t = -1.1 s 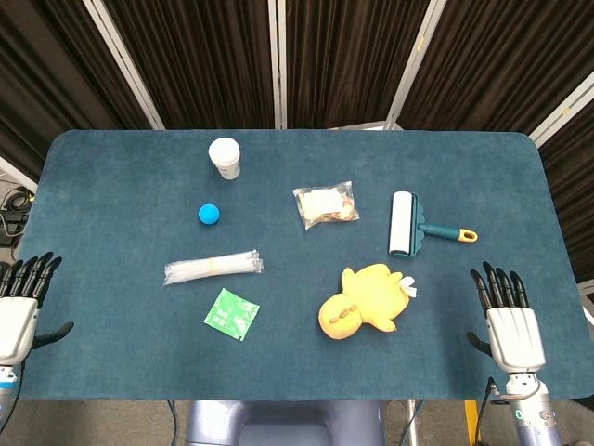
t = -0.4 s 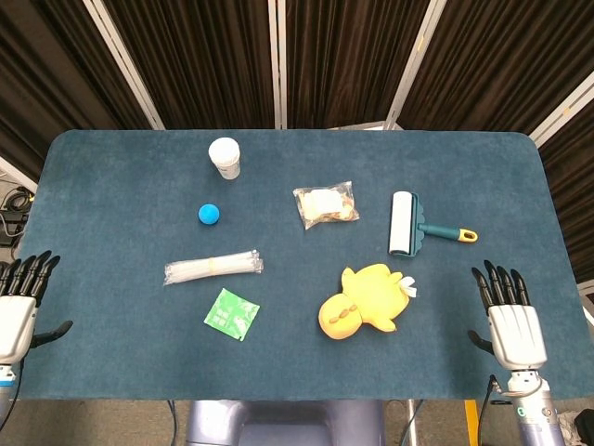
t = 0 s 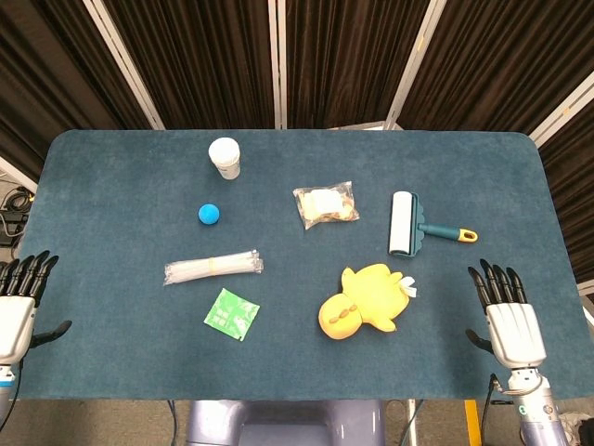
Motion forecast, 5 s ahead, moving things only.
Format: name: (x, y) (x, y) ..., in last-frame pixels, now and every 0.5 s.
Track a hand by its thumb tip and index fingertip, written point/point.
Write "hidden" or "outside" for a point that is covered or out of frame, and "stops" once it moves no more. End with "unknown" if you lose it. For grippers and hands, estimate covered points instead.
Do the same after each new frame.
right robot hand: (466, 330)/(469, 267) (439, 322)/(425, 268) (407, 322)/(380, 271) (385, 317)/(358, 274) (378, 319)/(352, 282) (378, 317)/(352, 278) (385, 309)/(361, 268) (383, 322)/(357, 282) (383, 339)/(353, 300) (379, 332)/(350, 294) (384, 313)/(359, 274)

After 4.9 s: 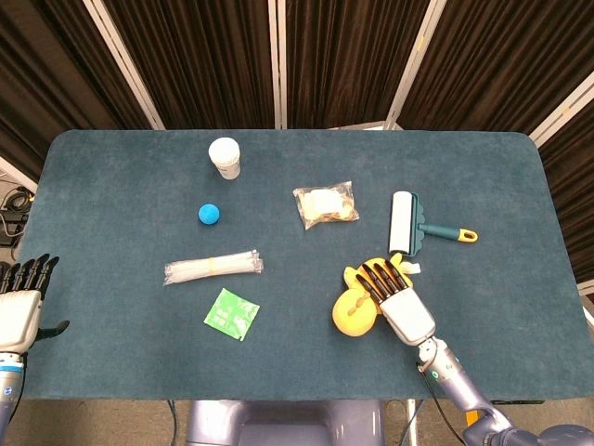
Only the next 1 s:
yellow plush duck: (372, 295) (381, 298) (385, 299)
right robot hand: (381, 313)/(356, 275) (398, 308)/(372, 266) (416, 320)/(398, 272)

